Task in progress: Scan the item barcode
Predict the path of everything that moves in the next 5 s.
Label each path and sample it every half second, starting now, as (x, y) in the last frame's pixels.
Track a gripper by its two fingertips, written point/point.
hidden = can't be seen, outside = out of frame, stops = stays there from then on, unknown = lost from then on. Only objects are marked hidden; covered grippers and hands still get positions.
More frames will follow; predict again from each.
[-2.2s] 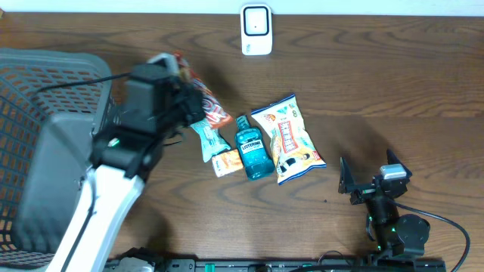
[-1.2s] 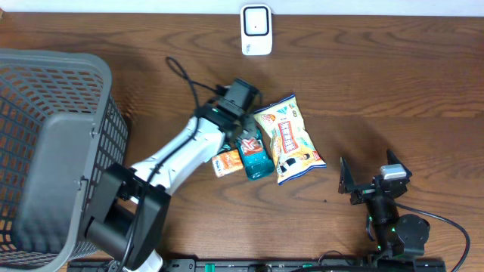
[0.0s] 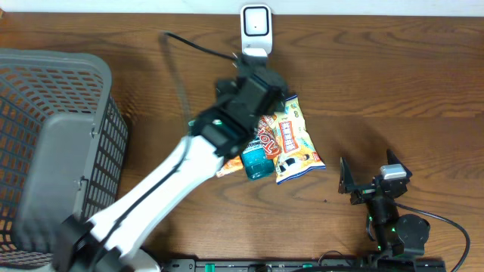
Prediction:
robot's left gripper: (229, 74)/(272, 74) (103, 20)/(166, 9) (31, 46)/(109, 33) outside outside outside outside (76, 157)/(109, 145) (114, 145)/(159, 150) (122, 151)/(165, 153) (119, 142)/(163, 144)
robot's right gripper: (344, 157)/(386, 150) (344, 157)/(386, 150) (344, 157)/(386, 150) (344, 157)/(386, 150) (344, 157)/(386, 150) (344, 156)/(383, 151) (336, 159)/(356, 157) (328, 166)/(347, 160) (293, 144)/(320, 141) (247, 137)/(270, 131) (239, 125)/(262, 118)

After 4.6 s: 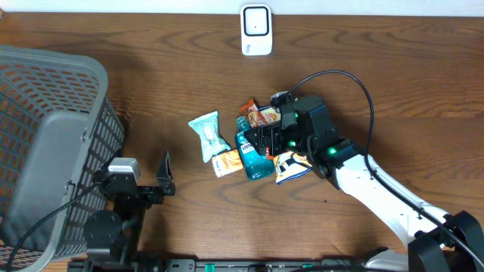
red-orange snack bar: (262, 131) (262, 131) (262, 132) (262, 132) (261, 132) (267, 132) (275, 134) (278, 135) (283, 111) (288, 69) (303, 53)
yellow and white snack bag: (289, 140) (289, 140) (294, 147) (299, 151) stops
small orange packet: (228, 163) (228, 163) (225, 166) (222, 170) stops
robot's left gripper: (122, 150)/(165, 152) (116, 139)/(161, 140) (117, 140)/(162, 142) (119, 143)/(163, 144) stops
robot's right gripper: (245, 133)/(268, 126) (239, 122)/(261, 116) (253, 124)/(270, 118) (256, 136)/(272, 132) (250, 132)/(265, 123) (268, 134)/(268, 134) (271, 136)/(271, 136) (269, 132)/(269, 132) (269, 104)/(269, 104) (288, 55)/(288, 55) (282, 11)/(282, 11)

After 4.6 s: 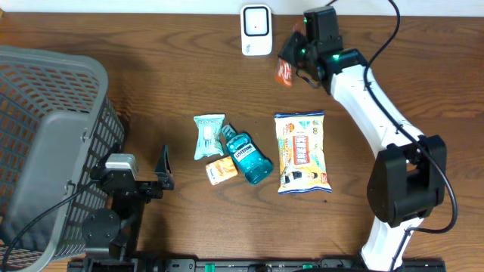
red-orange snack bar: (288, 59) (307, 52) (326, 45) (346, 38) (455, 91) hidden hidden hidden hidden hidden hidden
yellow and white snack bag: (302, 152) (302, 152) (302, 152) (302, 152) (302, 152) (302, 152) (302, 152) (303, 153) (305, 154) (301, 154) (269, 145)
small orange packet: (222, 171) (222, 171) (222, 171) (222, 171) (222, 171) (222, 171) (222, 171) (222, 171) (222, 171) (220, 171) (211, 171)
robot's right gripper: (288, 44)/(288, 44) (278, 8)/(278, 8) (265, 2)/(265, 2) (357, 19)/(357, 19) (465, 85)/(465, 85) outside (415, 24)/(455, 32) (266, 103)/(304, 98) (273, 149)/(306, 141) (296, 159)/(297, 159) (264, 153)/(264, 153)

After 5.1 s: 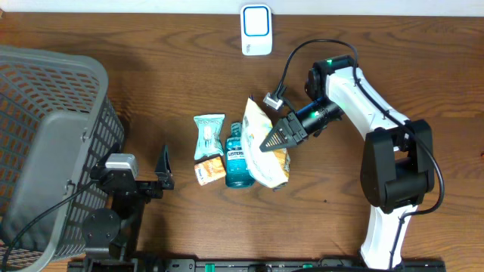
yellow and white snack bag: (265, 144) (255, 141) (251, 140) (256, 143) (262, 145) (267, 145) (280, 111) (289, 84) (280, 58) (278, 46) (280, 47)
robot's right gripper: (262, 149)/(262, 149) (257, 144)/(257, 144) (251, 145)/(251, 145) (258, 147)/(258, 147) (268, 160)/(268, 160) (270, 160)/(270, 160) (277, 114)/(277, 114) (284, 86)/(284, 86) (275, 56)/(275, 56) (275, 49)/(275, 49) (275, 50)/(275, 50)

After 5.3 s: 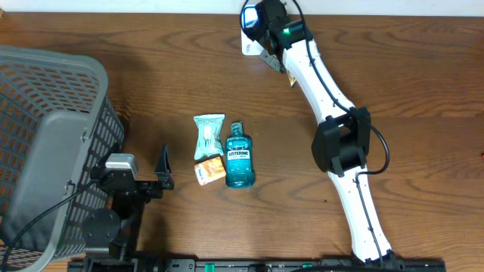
yellow and white snack bag: (283, 47) (375, 44) (463, 78) (479, 107) stops
blue Listerine bottle: (239, 157) (239, 157) (239, 157) (239, 157) (239, 157) (239, 157) (244, 157) (247, 157) (260, 147) (268, 141) (268, 141)
robot's left gripper: (120, 144)/(164, 145) (120, 144)/(164, 145) (120, 144)/(164, 145) (120, 144)/(164, 145) (120, 144)/(164, 145) (120, 144)/(164, 145) (128, 160)/(169, 160) (137, 203)/(175, 202) stops
robot's right gripper: (281, 48)/(281, 47) (318, 46)/(318, 46) outside outside (295, 51)/(330, 60) (229, 143)/(264, 134) (233, 167)/(265, 158) (237, 164)/(261, 156) (250, 172)/(259, 167) (260, 149)/(273, 142) (261, 151)/(273, 145)

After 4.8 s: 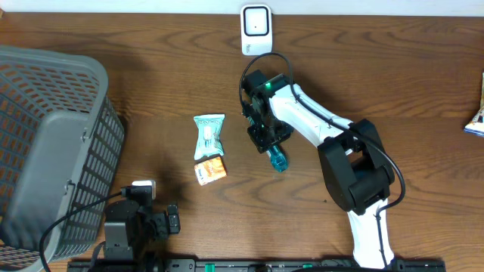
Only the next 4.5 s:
blue Listerine bottle: (268, 141) (268, 141) (268, 141) (268, 141) (268, 141) (268, 141) (267, 140) (262, 144) (255, 149) (253, 147)
robot's right gripper: (261, 150)/(273, 143) (258, 135)/(272, 128) (258, 124)/(277, 115) (273, 121)/(314, 106) (261, 165)/(291, 146) (261, 167)/(288, 150) (266, 165)/(282, 155) (269, 163)/(280, 156) (260, 169)/(288, 151) (265, 172)/(292, 151)

